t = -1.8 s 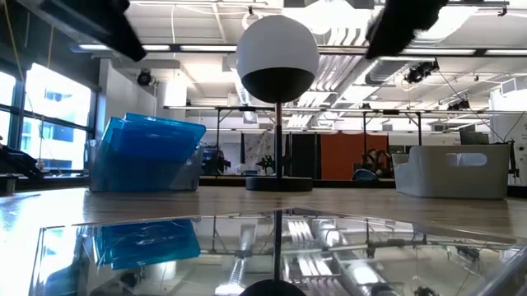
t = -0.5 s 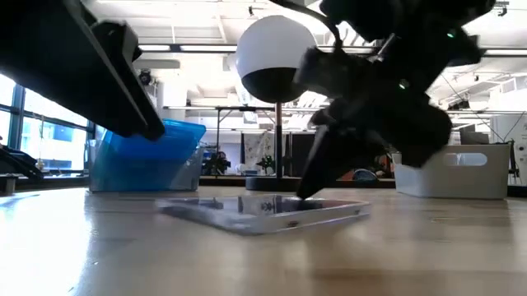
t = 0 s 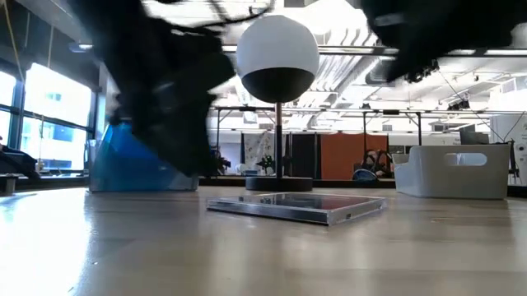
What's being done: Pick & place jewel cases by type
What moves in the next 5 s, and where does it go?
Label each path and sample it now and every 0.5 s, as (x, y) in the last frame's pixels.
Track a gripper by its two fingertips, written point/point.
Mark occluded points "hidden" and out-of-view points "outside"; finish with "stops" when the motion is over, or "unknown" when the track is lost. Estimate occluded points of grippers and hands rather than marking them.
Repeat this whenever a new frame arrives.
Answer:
clear jewel case with black insert: (296, 207) (296, 207) (296, 207) (298, 207) (305, 206) (315, 200) (348, 202) (412, 167) (420, 233) (422, 233) (416, 226)
robot's left gripper: (201, 163)/(218, 164) (243, 172)/(262, 165) (253, 173)/(272, 164) (265, 198)/(286, 188) (266, 201)/(286, 190) (281, 195)/(302, 180) (292, 190)/(314, 168) (332, 171)/(357, 135) (338, 202)/(366, 165) (345, 194)/(372, 156) (310, 203)/(340, 155)
robot's right gripper: (380, 80)/(380, 80) (395, 119)/(386, 116) (397, 216)/(362, 185) (371, 224)/(341, 196) (370, 210)/(341, 179) (387, 191)/(359, 154) (416, 186)/(383, 145) outside/(453, 137) outside/(464, 169) outside/(457, 162) (470, 180)/(428, 129)

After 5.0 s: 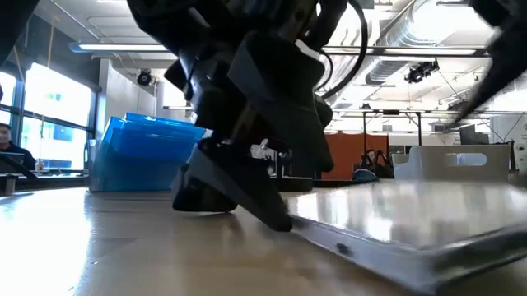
clear jewel case with black insert: (416, 226) (425, 231) (433, 236) (436, 240) (416, 239) (394, 217) (401, 213) (403, 200) (405, 131) (427, 90) (428, 125)
robot's left gripper: (310, 203)/(340, 155) (337, 209)/(366, 167) (328, 216)/(353, 185) (323, 225)/(350, 194) (333, 228)/(361, 194) (335, 225)/(361, 194) (365, 193)/(387, 162) (371, 167)/(385, 142) (387, 104)/(398, 83) (404, 67)/(415, 47) (410, 119)/(424, 103)
robot's right gripper: (470, 180)/(428, 129) outside/(522, 168) outside outside (506, 254)/(430, 204) (482, 195)/(411, 134) (484, 228)/(423, 180) (449, 198)/(414, 163) (445, 132)/(422, 108) (454, 93)/(434, 80) (459, 104)/(447, 96)

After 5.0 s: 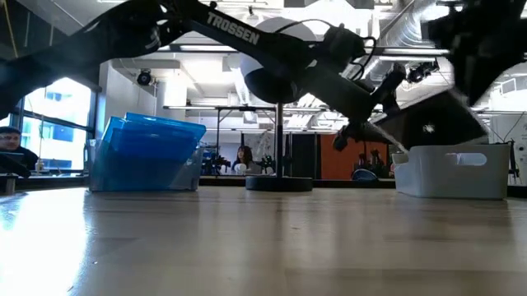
clear jewel case with black insert: (428, 125) (435, 129) (442, 133) (441, 149) (437, 158) (434, 156) (432, 160) (432, 160) hidden hidden hidden
white plastic basket: (451, 171) (452, 171) (453, 172) (458, 172) (462, 173) (462, 173) (462, 173) (462, 173) (464, 173) stops
robot's left gripper: (410, 119)/(424, 103) (418, 108)/(432, 91) (411, 120)/(426, 105) (396, 133)/(411, 120) (396, 138)/(411, 125) (403, 139)/(420, 126) (391, 142)/(408, 131) (395, 125)/(413, 114) (253, 33)/(265, 31) outside outside
robot's right gripper: (459, 104)/(447, 96) (520, 139)/(511, 127) (495, 126)/(492, 115) (438, 140)/(433, 134) (448, 150)/(448, 142) (495, 136)/(496, 124) (457, 141)/(458, 132) (435, 143)/(435, 136) (414, 130)/(413, 129) (384, 157)/(384, 157) (404, 159)/(404, 159)

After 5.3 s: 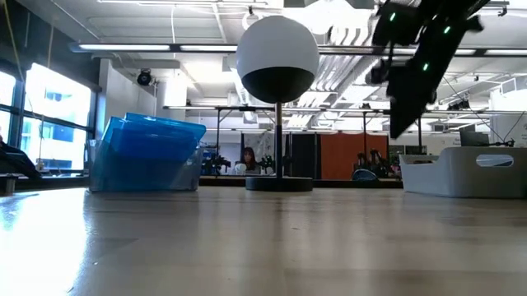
robot's left gripper: outside outside (114, 2)/outside (108, 10)/outside (123, 47)/(105, 33) (121, 60)/(102, 47) stops
robot's right gripper: (394, 141)/(394, 141) (413, 34)/(413, 34) (423, 28)/(423, 28) outside (440, 24)/(440, 24) (432, 34)/(432, 34) stops

